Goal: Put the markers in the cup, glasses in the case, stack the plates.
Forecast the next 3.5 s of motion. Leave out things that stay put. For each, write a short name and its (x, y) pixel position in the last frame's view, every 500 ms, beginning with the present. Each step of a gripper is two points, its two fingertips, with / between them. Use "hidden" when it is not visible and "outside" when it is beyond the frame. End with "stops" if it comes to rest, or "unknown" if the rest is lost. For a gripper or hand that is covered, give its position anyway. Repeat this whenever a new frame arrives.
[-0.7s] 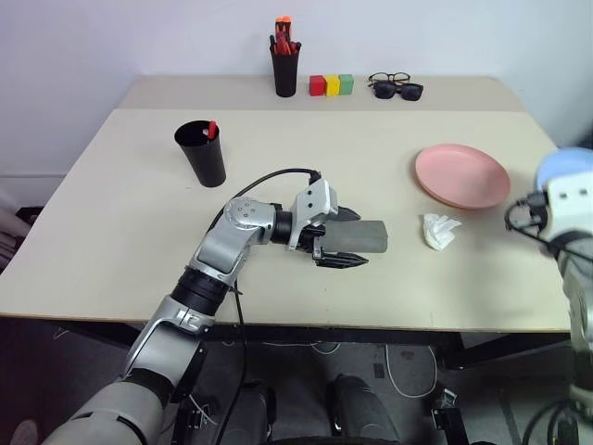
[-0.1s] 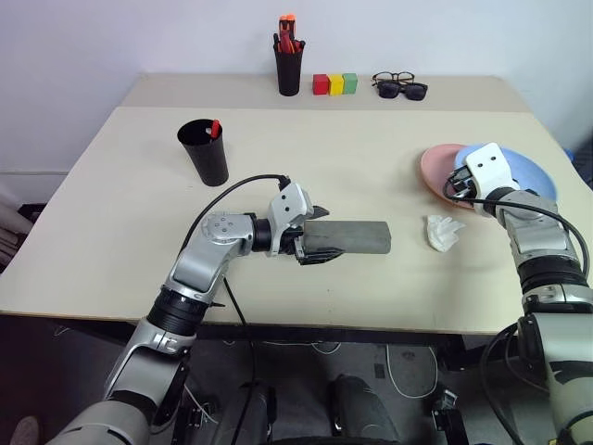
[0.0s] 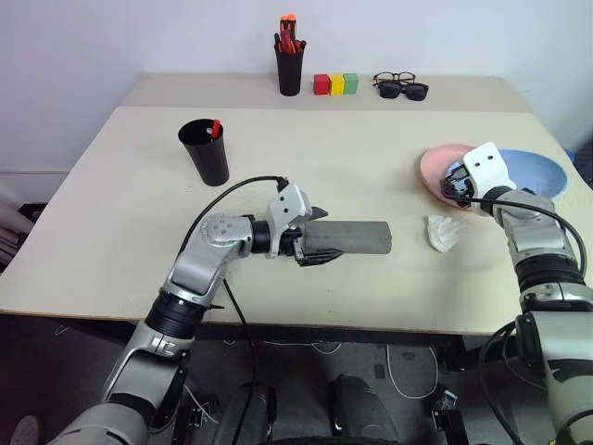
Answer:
blue plate: (507, 176) (492, 175) (478, 175) (469, 174) (469, 174) (473, 177) (478, 180) (472, 179)
crumpled white tissue: (444, 233) (446, 231) (448, 230) (455, 210) (464, 166) (454, 184) (457, 187) (451, 187)
left gripper: (329, 213)/(344, 252) (327, 214)/(342, 251) (325, 214)/(339, 251) (323, 214)/(338, 250) (314, 212)/(332, 247) (269, 207)/(294, 236) (213, 210)/(242, 235) (200, 228)/(228, 254)
right gripper: (462, 173)/(459, 180) (457, 194)/(452, 201) (452, 215)/(444, 221) (454, 209)/(447, 215) (476, 155)/(458, 166) (478, 178)/(445, 198) (478, 236)/(442, 258) (507, 279)/(466, 300)

